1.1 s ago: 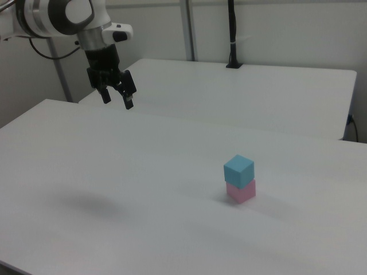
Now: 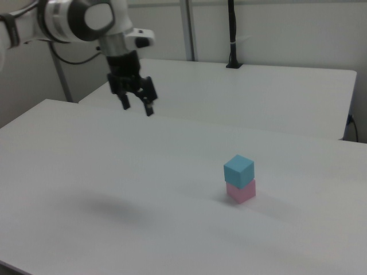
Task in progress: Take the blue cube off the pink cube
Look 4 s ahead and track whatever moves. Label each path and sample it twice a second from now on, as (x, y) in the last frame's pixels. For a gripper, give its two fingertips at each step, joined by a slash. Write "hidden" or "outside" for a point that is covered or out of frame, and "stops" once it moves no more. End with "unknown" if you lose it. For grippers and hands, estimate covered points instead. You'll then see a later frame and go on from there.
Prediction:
blue cube: (239, 171) (239, 171) (239, 171) (235, 170) (210, 164) (185, 158) (168, 155) (167, 159) (167, 159)
gripper: (152, 115)/(130, 109) (223, 151)/(199, 144) (247, 170)/(222, 162) (249, 175)/(225, 167) (245, 171)/(230, 166) (197, 147)/(183, 144) (175, 160)/(158, 157) (171, 137)/(149, 134) (137, 109)/(113, 106)

